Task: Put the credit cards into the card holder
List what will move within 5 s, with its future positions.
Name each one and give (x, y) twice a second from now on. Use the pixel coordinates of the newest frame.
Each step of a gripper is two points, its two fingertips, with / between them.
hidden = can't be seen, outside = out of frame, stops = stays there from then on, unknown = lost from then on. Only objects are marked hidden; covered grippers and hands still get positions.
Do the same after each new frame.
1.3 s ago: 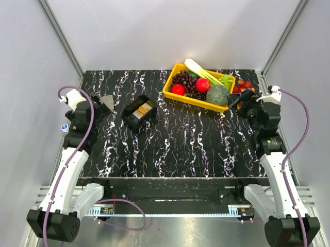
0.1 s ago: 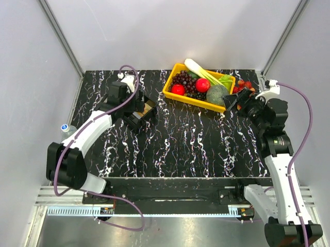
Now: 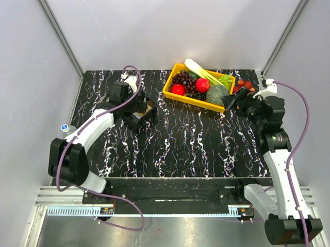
black plastic card bin: (139, 113) (144, 114) (149, 116) (157, 118) (177, 125) (189, 126) stops
grey card holder wallet: (107, 104) (107, 104) (107, 104) (107, 104) (107, 104) (107, 104) (107, 104) (107, 104) (106, 104) (108, 107) (118, 111)
stack of gold credit cards: (142, 111) (147, 112) (153, 114) (160, 117) (180, 125) (190, 126) stops
robot's left gripper: (131, 104)/(147, 107) (142, 110)/(156, 113) (153, 111)/(164, 114) (169, 118)/(180, 121) (194, 126)/(205, 125) (206, 122)/(217, 119) (167, 100)/(183, 99) (99, 101)/(113, 95) (97, 108)/(111, 103) (102, 109)/(109, 107) (120, 110)/(120, 110)
robot's right gripper: (222, 97)/(236, 101) (221, 100)/(235, 105) (221, 101)/(235, 106) (220, 103)/(235, 108) (223, 104)/(238, 109) (225, 105)/(241, 111) (225, 106)/(240, 112) (223, 107)/(239, 112) (220, 97)/(236, 102) (217, 95)/(232, 100) (213, 96)/(227, 100)

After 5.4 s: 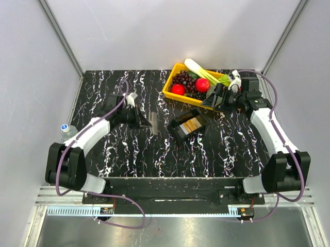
black plastic card bin: (189, 126) (189, 126) (193, 127) stops
grey card holder wallet: (154, 123) (154, 140) (155, 144) (155, 144) (155, 144) (155, 144) (155, 144) (155, 144) stops
robot's left gripper: (151, 125)/(151, 125) (148, 145)/(152, 142) (139, 144)/(146, 142) (143, 135)/(152, 136) (147, 141)/(155, 144) (154, 141)/(154, 141) (153, 142)/(153, 142) (148, 139)/(148, 139) (149, 133)/(149, 133) (149, 133)/(153, 134) (159, 116)/(172, 119)
robot's right gripper: (202, 104)/(213, 108) (183, 123)/(196, 124) (195, 122)/(211, 122) (183, 120)/(193, 120) (173, 136)/(179, 136) (169, 138)/(175, 138) (165, 144)/(170, 144) (163, 140)/(169, 140) (162, 139)/(170, 139) (167, 131)/(177, 130) (188, 117)/(200, 117)

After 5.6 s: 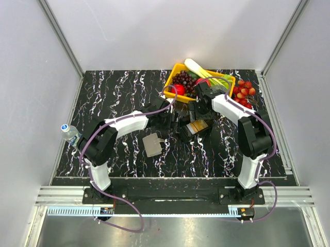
stack of gold credit cards: (197, 127) (197, 126) (196, 128) (196, 128) (196, 128) (192, 130) (191, 130) (192, 131) (194, 131) (197, 130) (197, 130)
robot's left gripper: (168, 130)/(179, 131) (173, 133)/(184, 134) (176, 133)/(184, 134) (176, 133)/(183, 133) (176, 133)/(183, 133) (177, 133)/(182, 133) (177, 135)/(182, 134) (176, 136)/(181, 135) (176, 140)/(182, 140) (186, 151)/(190, 152) (166, 123)/(176, 123)
robot's right gripper: (193, 122)/(205, 121) (192, 127)/(203, 126) (187, 130)/(194, 129) (192, 121)/(202, 120) (191, 129)/(202, 129) (186, 129)/(193, 129) (189, 129)/(190, 129) (186, 126)/(194, 127) (192, 125)/(203, 125) (191, 123)/(202, 121) (189, 123)/(200, 122)

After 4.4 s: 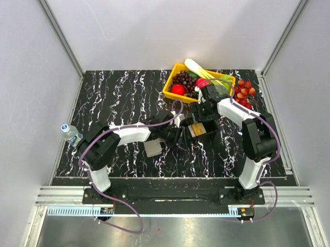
robot's left gripper: (183, 149)/(188, 149) (173, 134)/(182, 134) (173, 120)/(181, 122) (179, 122)/(186, 123) (181, 126)/(186, 127) stops
robot's right gripper: (193, 123)/(205, 121) (190, 124)/(200, 123) (190, 125)/(200, 125) (192, 125)/(203, 126) (192, 128)/(204, 128) (193, 128)/(198, 128) (189, 127)/(199, 127) (190, 128)/(199, 128) (188, 128)/(193, 127) (186, 128)/(194, 127) (189, 128)/(200, 127)

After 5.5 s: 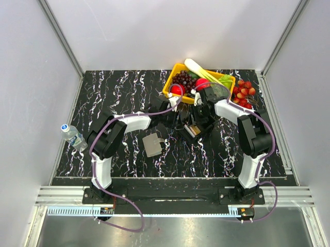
black plastic card bin: (196, 128) (196, 127) (195, 127) (195, 126) (194, 125) (194, 125) (194, 125) (192, 123) (191, 123) (192, 126) (192, 126)
robot's right gripper: (188, 126)/(193, 126) (188, 127)/(190, 127) (189, 128)/(193, 128) (191, 123)/(200, 121) (190, 123)/(195, 122) (186, 125)/(188, 125) (186, 122)/(194, 121) (186, 123)/(195, 120) (184, 123)/(190, 122) (184, 125)/(188, 125) (184, 125)/(189, 125)

